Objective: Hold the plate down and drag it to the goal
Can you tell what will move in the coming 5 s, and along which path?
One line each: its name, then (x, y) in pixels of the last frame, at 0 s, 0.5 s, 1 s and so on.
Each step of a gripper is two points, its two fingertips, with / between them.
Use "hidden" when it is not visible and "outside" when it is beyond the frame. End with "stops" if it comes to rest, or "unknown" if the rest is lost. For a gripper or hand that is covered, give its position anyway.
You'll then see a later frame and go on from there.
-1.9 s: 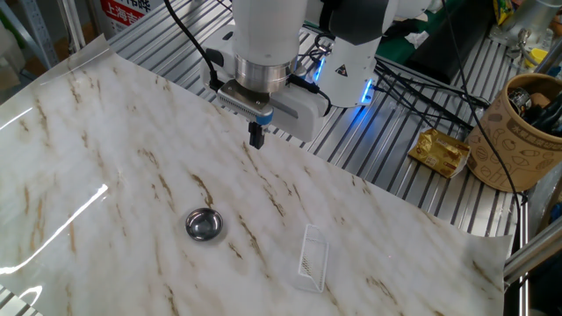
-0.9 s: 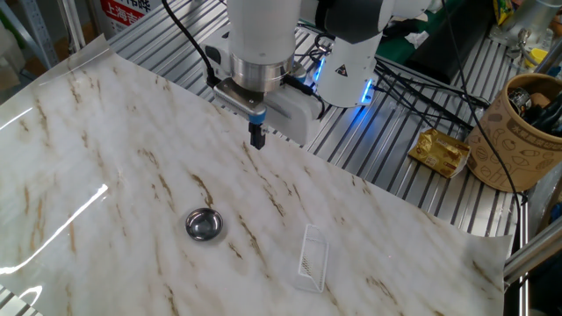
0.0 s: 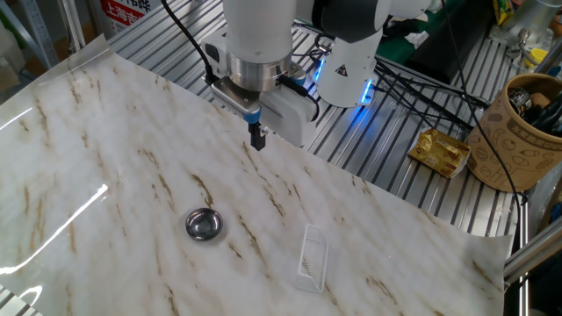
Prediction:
gripper: (257, 147)/(257, 147) (257, 148)/(257, 148) (255, 150)/(255, 150) (253, 152)/(253, 152) (246, 159)/(246, 159) (241, 169)/(241, 169) (238, 172)/(238, 172) (236, 171)/(236, 171) (236, 171)/(236, 171) (234, 172)/(234, 172) (222, 176)/(222, 176)

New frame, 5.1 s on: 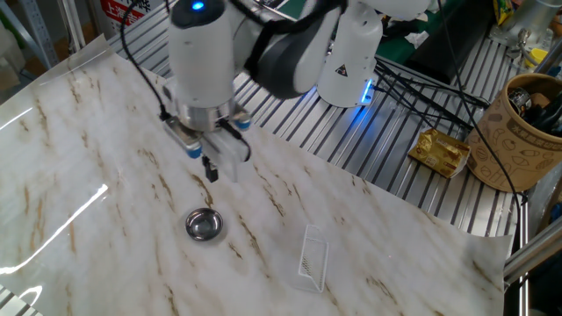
gripper: (215, 178)/(215, 178) (197, 185)/(197, 185) (185, 193)/(185, 193) (181, 201)/(181, 201) (181, 206)/(181, 206) (181, 207)/(181, 207) (182, 206)/(182, 206) (183, 206)/(183, 206) (181, 212)/(181, 212) (180, 215)/(180, 215) (185, 218)/(185, 218)

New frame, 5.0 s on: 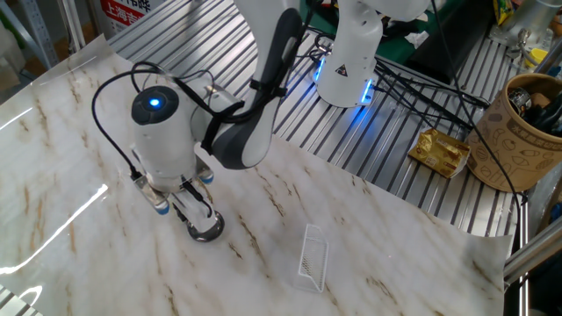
small round metal plate: (205, 226) (213, 230) (216, 232) (221, 236) (225, 240) (229, 243) (229, 243) (229, 243) (230, 244) (231, 245) (239, 248)
gripper: (184, 218)/(184, 218) (192, 220)/(192, 220) (195, 222)/(195, 222) (203, 227)/(203, 227) (208, 229)/(208, 229) (211, 229)/(211, 229) (210, 228)/(210, 228) (210, 228)/(210, 228) (210, 232)/(210, 232) (209, 235)/(209, 235) (211, 241)/(211, 241)

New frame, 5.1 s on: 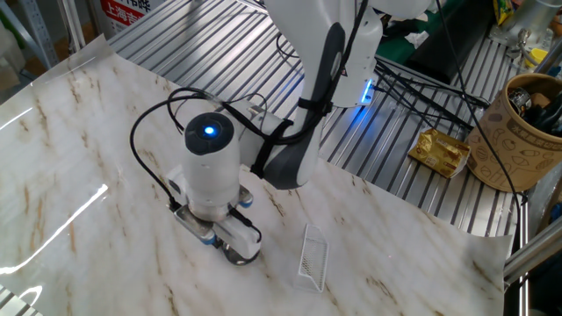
small round metal plate: (241, 249) (243, 249) (244, 251) (245, 252) (245, 253) (246, 253) (253, 254) (262, 256) (268, 257) stops
gripper: (216, 244)/(216, 244) (226, 247)/(226, 247) (225, 249)/(225, 249) (223, 250)/(223, 250) (219, 254)/(219, 254) (222, 253)/(222, 253) (226, 251)/(226, 251) (238, 250)/(238, 250) (248, 249)/(248, 249) (247, 249)/(247, 249) (238, 251)/(238, 251)

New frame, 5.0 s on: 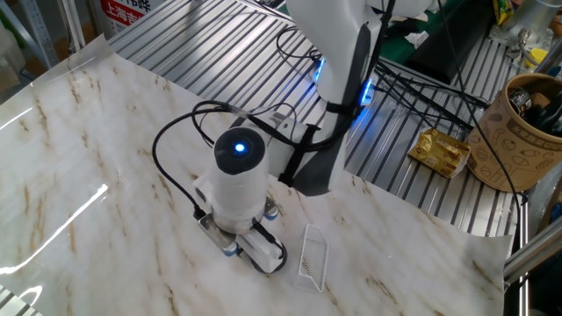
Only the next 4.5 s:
small round metal plate: (268, 257) (268, 257) (273, 259) (288, 265) (295, 266) (300, 266) stops
gripper: (239, 251)/(239, 251) (241, 251)/(241, 251) (250, 253)/(250, 253) (266, 253)/(266, 253) (269, 253)/(269, 253) (280, 254)/(280, 254) (281, 254)/(281, 254) (280, 251)/(280, 251) (275, 239)/(275, 239) (271, 230)/(271, 230)

